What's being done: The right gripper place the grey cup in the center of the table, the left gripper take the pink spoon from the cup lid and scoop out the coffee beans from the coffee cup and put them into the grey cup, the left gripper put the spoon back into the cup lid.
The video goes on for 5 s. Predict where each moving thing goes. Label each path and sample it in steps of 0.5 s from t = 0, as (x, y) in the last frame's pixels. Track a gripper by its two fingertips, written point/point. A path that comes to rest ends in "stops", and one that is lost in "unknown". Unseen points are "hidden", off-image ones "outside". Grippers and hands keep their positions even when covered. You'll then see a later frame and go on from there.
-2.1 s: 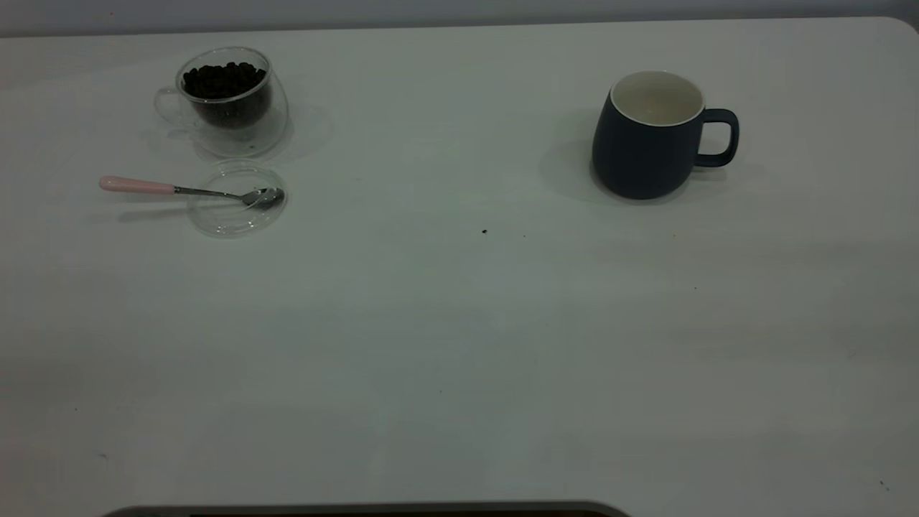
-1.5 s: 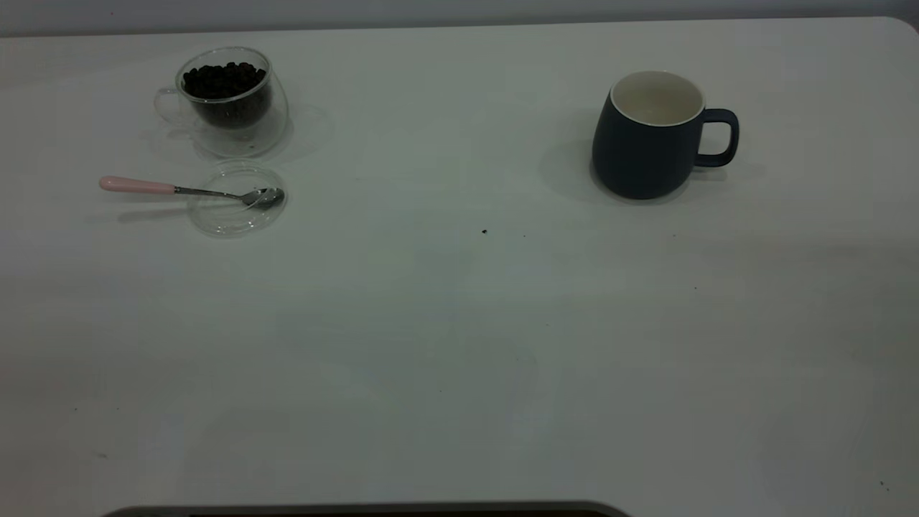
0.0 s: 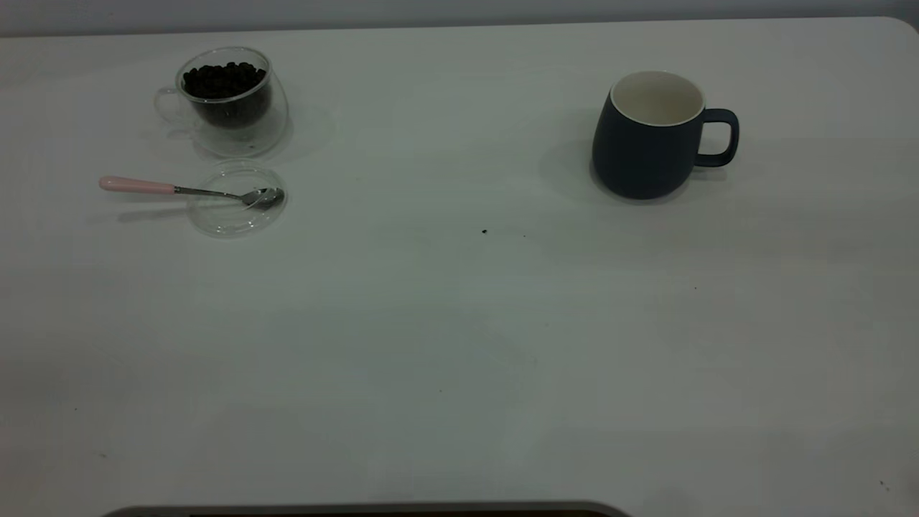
dark grey mug: (658, 135) (658, 135) (658, 135) (658, 135) (658, 135) (658, 135) (604, 140) (519, 147) (480, 150) (467, 151) (467, 151)
robot's right gripper: outside outside outside (813, 183)/(842, 134) (752, 182)/(770, 131) (726, 162)/(741, 110) (655, 168)/(666, 114) (553, 169)/(571, 116) (496, 160)/(519, 105) outside outside

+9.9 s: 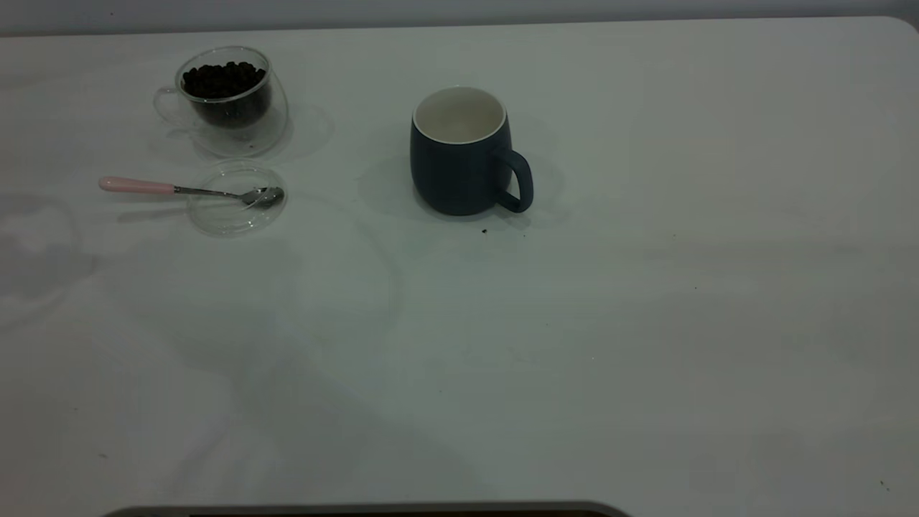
pink-handled spoon: (192, 191) (192, 191) (192, 191) (192, 191) (192, 191) (192, 190) (194, 186) (179, 181) (146, 121) (113, 10) (141, 22)
robot's left gripper: outside outside/(9, 115) (41, 183)/(67, 151) (88, 196)/(107, 161) (126, 190)/(140, 155) (129, 192)/(141, 159) (133, 182)/(137, 170) (126, 177)/(128, 171) (72, 110)/(75, 103) outside (87, 1)/outside

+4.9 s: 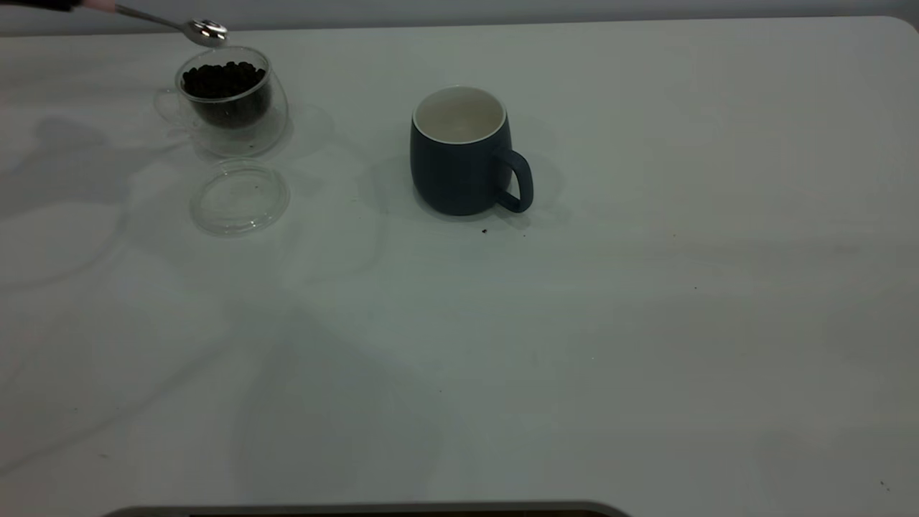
pink-handled spoon: (136, 14) (165, 63) (175, 75) (174, 76) (160, 79) (160, 79) (156, 73) (148, 63) (158, 63) (220, 57) (300, 54)
robot's left gripper: outside (110, 46)/(115, 44) (121, 62)/(127, 56) (120, 63)/(126, 56) (87, 74)/(91, 66) (95, 77)/(97, 67) (87, 71)/(88, 61) (82, 67)/(82, 56) (83, 67)/(83, 56) (160, 60)/(160, 49) (244, 57)/(245, 47)

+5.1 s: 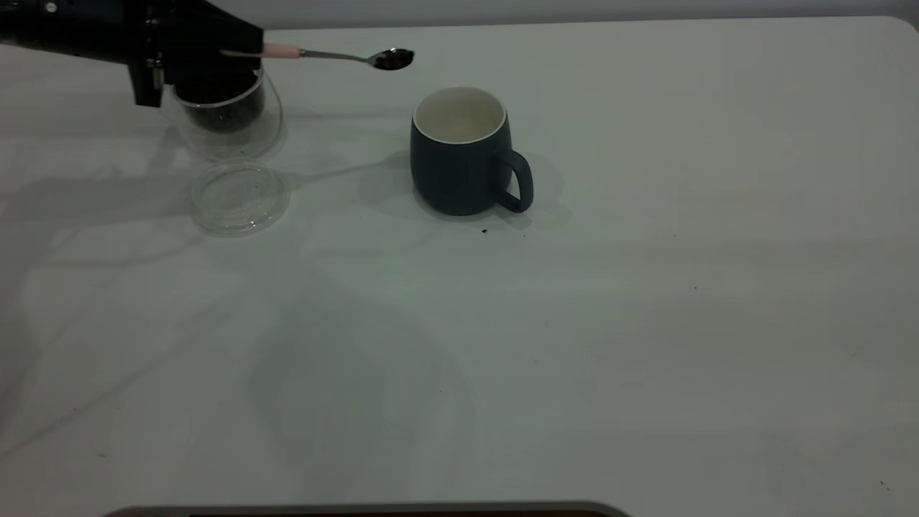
pink-handled spoon: (319, 55) (367, 57) (380, 60) (365, 63) (287, 11) (199, 105) (153, 141) (173, 181) (164, 181) (171, 186) (176, 174)
robot's left gripper: (260, 54)/(261, 43) (310, 54)/(311, 44) (319, 56)/(321, 50) (317, 57)/(319, 56) (211, 14)/(211, 5) (130, 89)/(132, 81) (84, 134)/(85, 125) (109, 176)/(111, 168) (93, 177)/(95, 168) (105, 182)/(107, 173) (112, 170)/(114, 161)

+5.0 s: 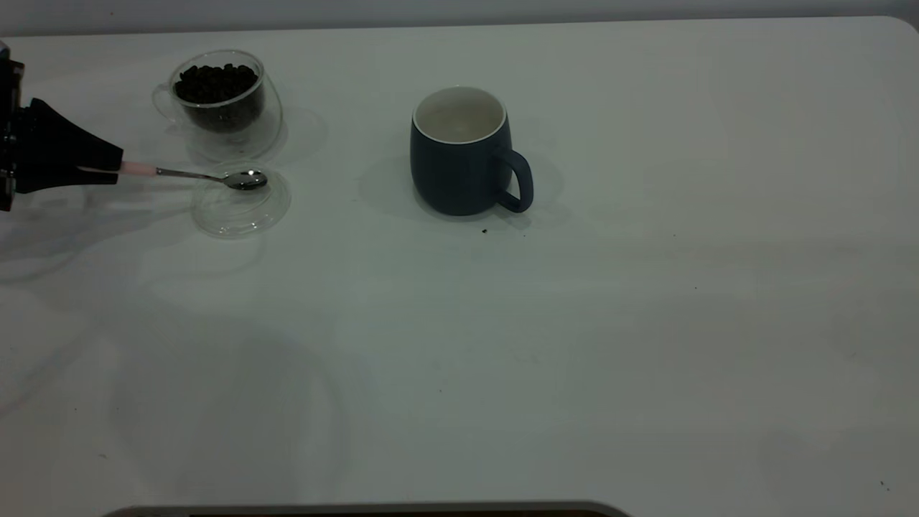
pink-handled spoon: (174, 174) (192, 176) (197, 180) (199, 185) stops
robot's left gripper: (111, 170)/(113, 162) (139, 173)/(142, 165) (137, 177)/(143, 162) (119, 201)/(136, 176) outside/(16, 54) outside outside outside outside outside outside

